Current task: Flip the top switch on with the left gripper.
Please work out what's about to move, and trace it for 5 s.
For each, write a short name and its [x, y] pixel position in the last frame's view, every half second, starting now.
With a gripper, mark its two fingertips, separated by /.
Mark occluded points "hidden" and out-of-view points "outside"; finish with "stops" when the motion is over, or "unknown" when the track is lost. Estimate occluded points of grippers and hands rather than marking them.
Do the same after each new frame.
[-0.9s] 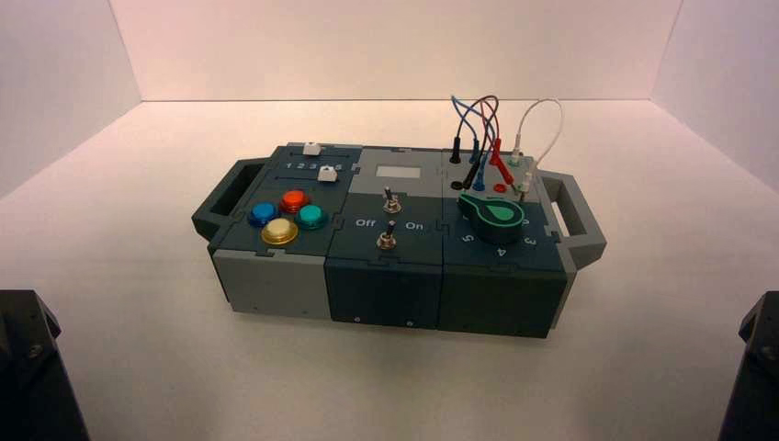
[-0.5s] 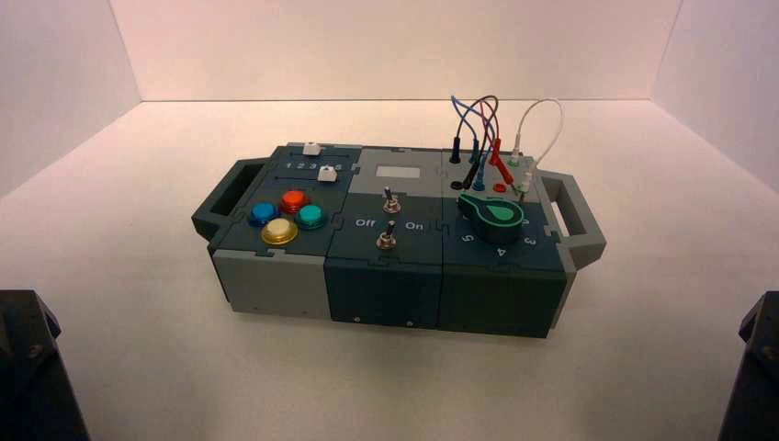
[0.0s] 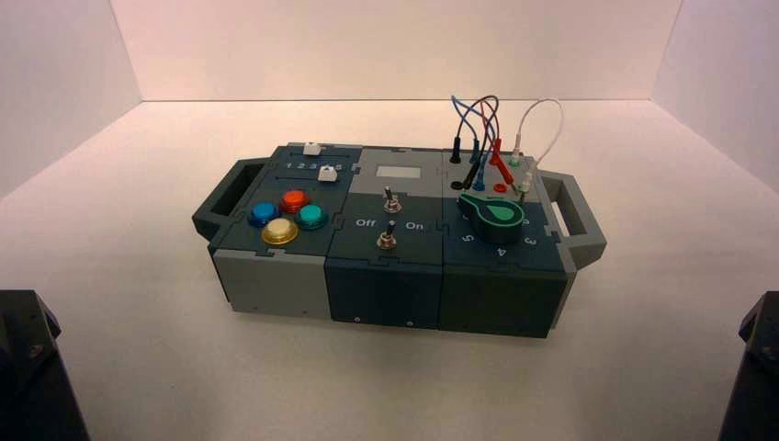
robot's left gripper: outside outside outside outside outside [147, 29]/[147, 29] [171, 66]/[172, 66] [202, 111]/[202, 111] [266, 148]/[266, 148] [293, 164]/[294, 164] [355, 187]/[356, 187]
robot's right gripper: outside outside [644, 13]/[646, 13] [583, 104]/[584, 104] [571, 178]/[572, 178] [553, 204]/[554, 205] [548, 203]/[548, 203] stops

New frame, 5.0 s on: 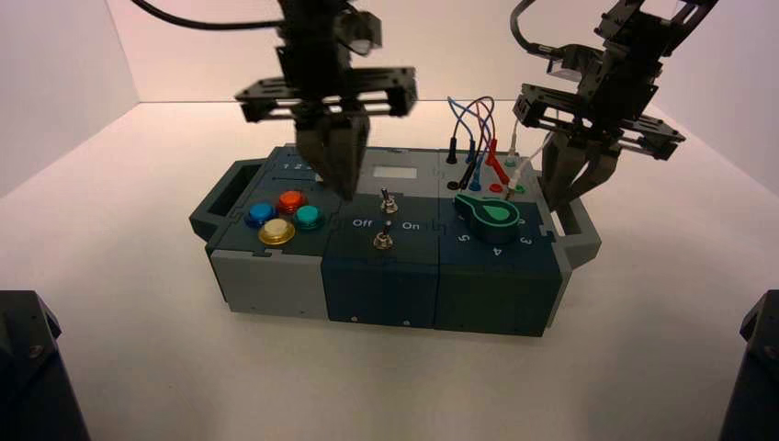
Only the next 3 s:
robot's left gripper: [355, 187]/[356, 187] [375, 190]/[376, 190] [387, 193]/[387, 193] [392, 193]/[392, 193] [401, 197]/[402, 197] [449, 204]/[450, 204] [407, 184]/[407, 184]

